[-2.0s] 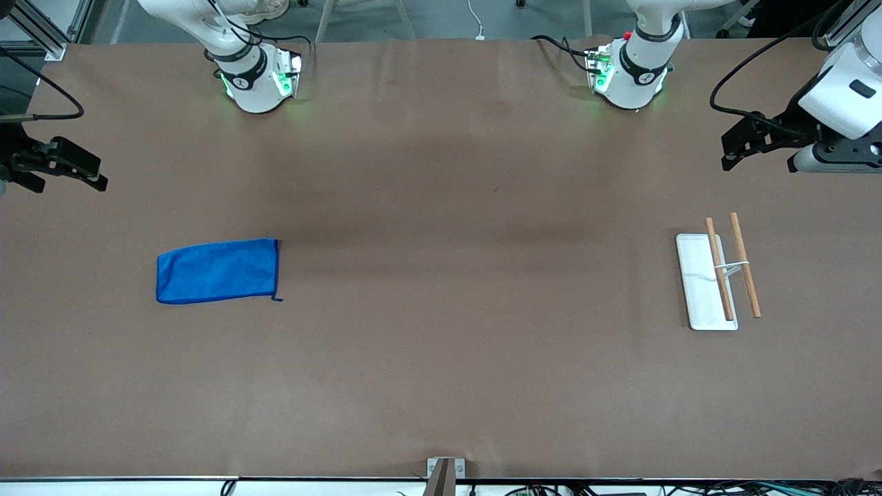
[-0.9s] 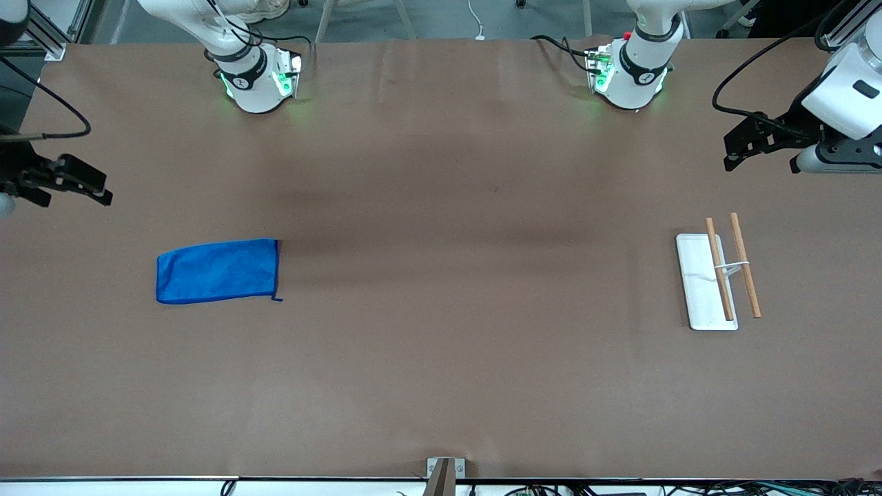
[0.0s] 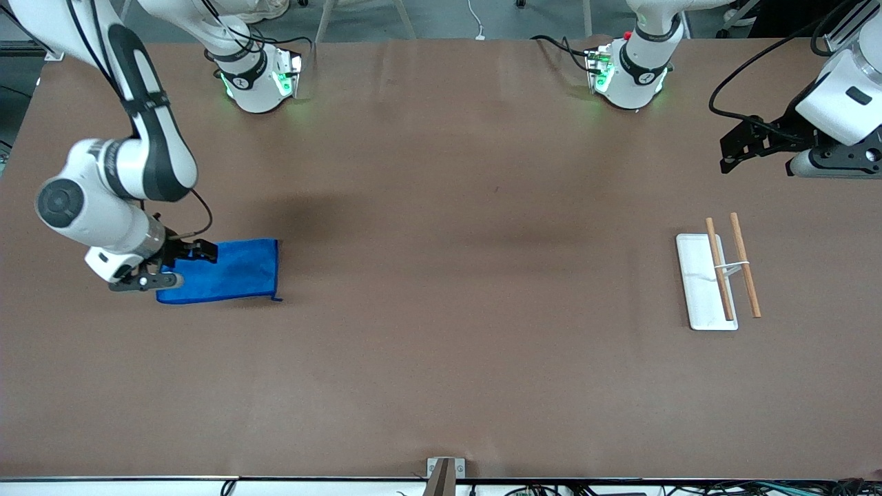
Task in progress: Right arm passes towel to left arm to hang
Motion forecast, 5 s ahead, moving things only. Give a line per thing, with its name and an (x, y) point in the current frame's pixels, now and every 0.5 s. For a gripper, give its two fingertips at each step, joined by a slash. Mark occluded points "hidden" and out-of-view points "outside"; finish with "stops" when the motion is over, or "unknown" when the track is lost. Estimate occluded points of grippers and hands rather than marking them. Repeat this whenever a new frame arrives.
blue towel: (218, 271) (218, 271) (218, 271) (219, 274) (224, 273) (252, 264) (318, 248) (399, 218) (469, 196) (491, 171) (502, 152)
robot's left gripper: (724, 168)/(784, 170) (722, 168)/(782, 171) (721, 168)/(781, 171) (721, 168)/(781, 171) (720, 168)/(781, 171) (720, 168)/(780, 171) (720, 169)/(780, 171) (676, 177)/(727, 184) (603, 152)/(643, 177) (568, 163)/(587, 196) (543, 181)/(547, 203)
robot's right gripper: (174, 263)/(213, 259) (194, 276)/(229, 271) (204, 274)/(234, 269) (215, 274)/(223, 273) (216, 272)/(221, 271) (242, 258)/(246, 257) (311, 242)/(315, 241) (401, 206)/(403, 204) (470, 186)/(470, 184) (490, 163)/(491, 161) (503, 139)/(503, 136)

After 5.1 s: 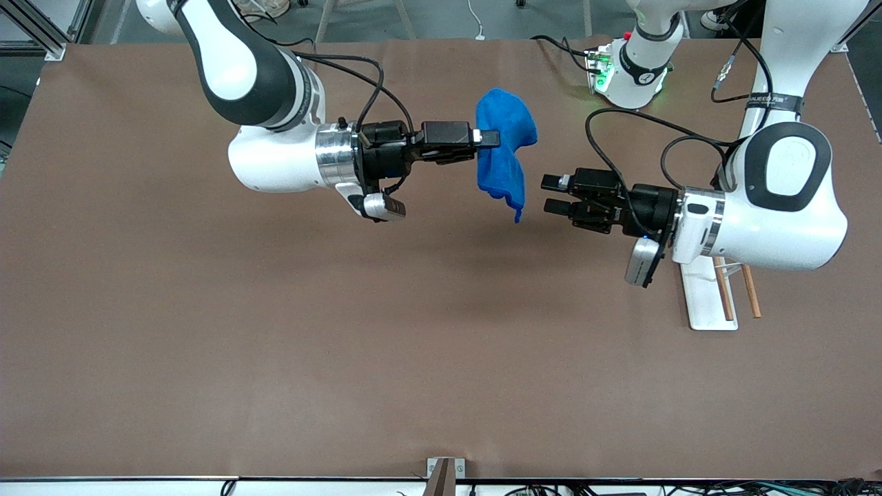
blue towel: (504, 147) (506, 151) (507, 153) (508, 154) (509, 155) (511, 156) (511, 173) (510, 193) (509, 213) (530, 227) (571, 241)
robot's left gripper: (543, 182)/(545, 203) (554, 195)/(551, 215) (534, 190)/(527, 207) (527, 193)/(520, 209) (520, 186)/(513, 201) (523, 187)/(519, 195) (529, 193)/(528, 194) (534, 195)/(533, 196) (547, 202)/(547, 204) (572, 211)/(572, 213) (598, 219)/(599, 220)
robot's right gripper: (505, 138)/(505, 135) (507, 143)/(507, 141) (510, 147)/(510, 145) (510, 146)/(511, 144) (510, 146)/(511, 144) (510, 147)/(511, 145) (510, 148)/(511, 145) (499, 160)/(499, 148) (475, 185)/(484, 168) (413, 230)/(435, 214) (299, 270)/(331, 258)

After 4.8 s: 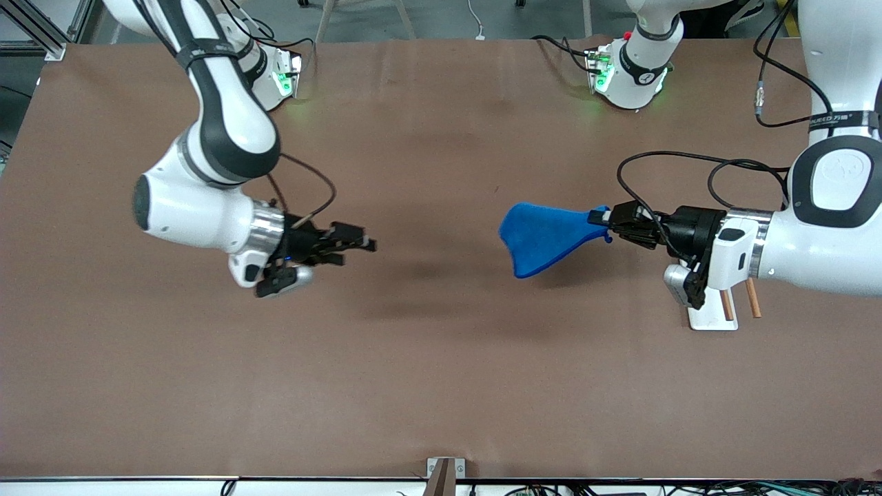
blue towel: (547, 236) (616, 252) (629, 269) (660, 266) (692, 262) (708, 259) (718, 258) (728, 256) (731, 258) stops
robot's left gripper: (589, 216)/(590, 217) (618, 225)/(620, 226) (666, 239)/(668, 239) (705, 245)/(707, 245) (734, 238)/(736, 238) (767, 230)/(770, 230) (787, 229)/(789, 229) (783, 234)/(785, 235) (786, 247)/(788, 247) (804, 244)/(807, 245) (811, 243)/(816, 244)
robot's right gripper: (347, 259)/(376, 246) (203, 273)/(239, 265) (88, 260)/(133, 256) (25, 224)/(79, 222) outside/(37, 199) outside/(38, 195) outside/(47, 181) outside/(55, 181) (4, 176)/(62, 175) stops

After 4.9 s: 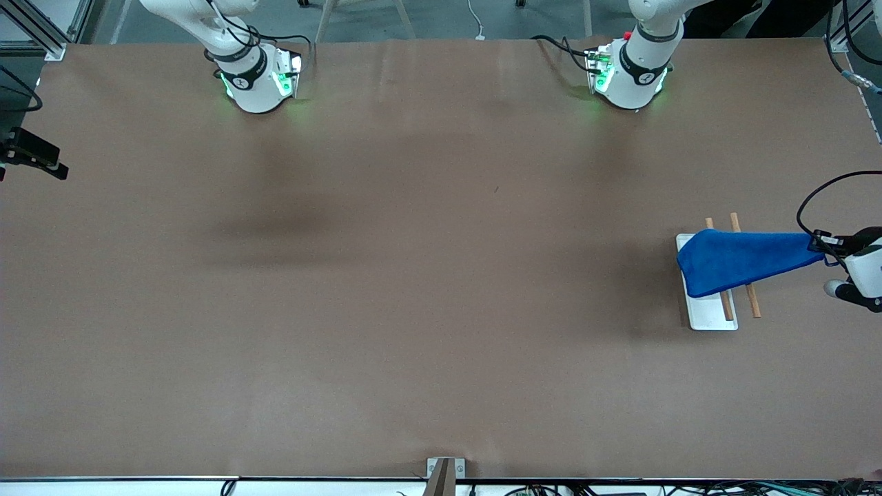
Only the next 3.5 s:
blue towel: (737, 260) (717, 262) stops
robot's left gripper: (812, 242)/(815, 243) (801, 243)/(833, 253) (804, 243)/(858, 259) (787, 227)/(842, 236) (753, 222)/(808, 228) (748, 186)/(811, 191) (743, 147)/(805, 148) (737, 143)/(799, 144)

